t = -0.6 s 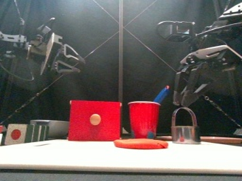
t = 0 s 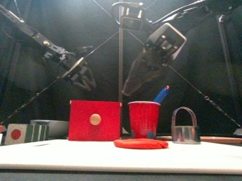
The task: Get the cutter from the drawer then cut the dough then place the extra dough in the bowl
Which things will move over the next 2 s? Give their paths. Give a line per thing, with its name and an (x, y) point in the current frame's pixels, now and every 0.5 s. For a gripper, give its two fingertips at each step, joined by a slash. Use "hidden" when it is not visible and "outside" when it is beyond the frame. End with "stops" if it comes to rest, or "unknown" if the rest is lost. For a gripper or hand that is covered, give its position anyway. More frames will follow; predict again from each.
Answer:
left gripper: (96, 87)/(90, 91) (99, 98)/(91, 99) (99, 101)/(91, 102) stops
right gripper: (123, 93)/(126, 95) (87, 114)/(90, 116) (69, 119)/(71, 120) stops

